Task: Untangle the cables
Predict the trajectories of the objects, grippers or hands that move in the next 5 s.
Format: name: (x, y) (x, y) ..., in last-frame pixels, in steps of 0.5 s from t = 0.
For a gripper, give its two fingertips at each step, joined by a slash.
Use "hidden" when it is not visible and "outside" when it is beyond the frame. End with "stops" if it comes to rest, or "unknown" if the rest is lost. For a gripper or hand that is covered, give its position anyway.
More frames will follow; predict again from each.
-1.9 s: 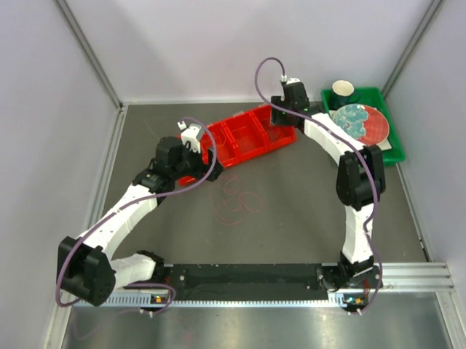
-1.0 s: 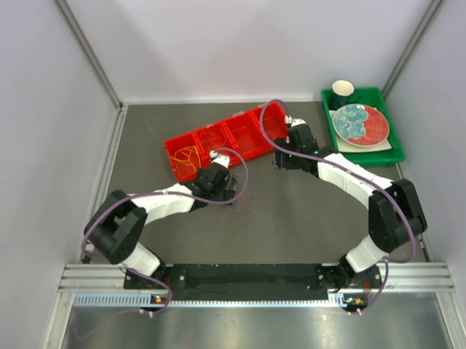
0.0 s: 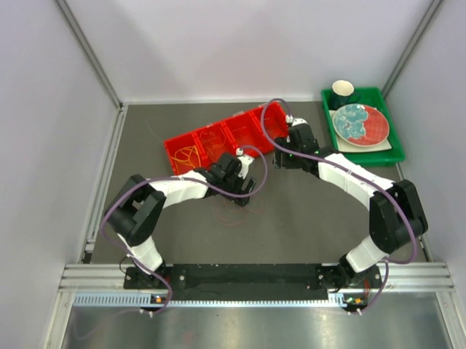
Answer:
robot's left gripper: (231, 192)/(248, 202) (235, 200)/(250, 210) (236, 203)/(247, 210) (238, 201)/(248, 208) (241, 202)/(243, 204) (240, 201)/(240, 201) (248, 169)/(248, 169) (228, 198)/(245, 206) (228, 196)/(245, 206) (234, 193)/(246, 208) (240, 190)/(250, 205)
robot's right gripper: (274, 162)/(290, 161) (274, 162)/(290, 162) (274, 162)/(290, 162) (274, 162)/(290, 162) (274, 162)/(290, 162) (276, 160)/(293, 160) (292, 152)/(308, 154) (290, 154)/(306, 156) (287, 157)/(303, 159) stops

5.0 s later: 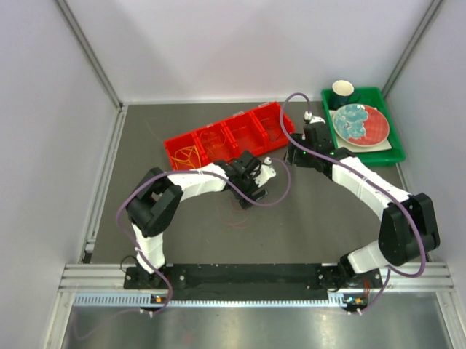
thin pink cable: (239, 204) (237, 203) (237, 201) (237, 199) (241, 197) (241, 200) (240, 201) (240, 201) (253, 189) (260, 158) (259, 143)
robot's left gripper: (240, 190)/(250, 205) (237, 189)/(245, 202) (240, 194)/(241, 196) (242, 196)/(242, 196) (249, 173)/(249, 173) (242, 193)/(252, 201) (237, 196)/(248, 205) (245, 198)/(245, 198) (249, 183)/(249, 183) (255, 145)/(255, 145) (256, 116)/(256, 116)
robot's right gripper: (286, 158)/(302, 159) (286, 158)/(302, 160) (286, 158)/(302, 160) (288, 156)/(304, 158) (299, 146)/(316, 149) (298, 148)/(314, 150) (296, 149)/(312, 152) (295, 149)/(311, 152) (297, 149)/(313, 152) (300, 146)/(316, 149) (300, 147)/(317, 150)

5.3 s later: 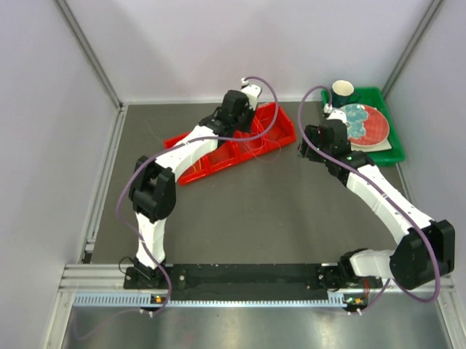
thin pink cable: (258, 142) (250, 137) (249, 137) (247, 138) stops
robot's left gripper: (249, 121)/(249, 121) (246, 117)/(246, 117) (247, 128)/(247, 128) (247, 137)/(248, 138) (244, 137)/(250, 139) (243, 130)/(250, 133) (241, 108)/(251, 112) (231, 115)/(241, 117) (230, 116)/(238, 118) (230, 115)/(237, 117) (233, 125)/(241, 127)

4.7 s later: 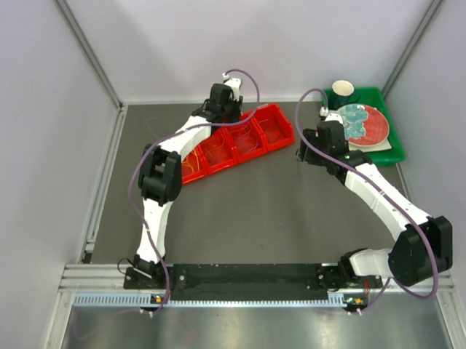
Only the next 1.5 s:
robot's left gripper: (233, 115)/(240, 116) (225, 130)/(235, 132) (190, 142)/(208, 144) (171, 160)/(192, 158)
robot's right gripper: (299, 153)/(315, 155) (299, 152)/(316, 155) (303, 154)/(323, 156) (312, 156)/(333, 159)

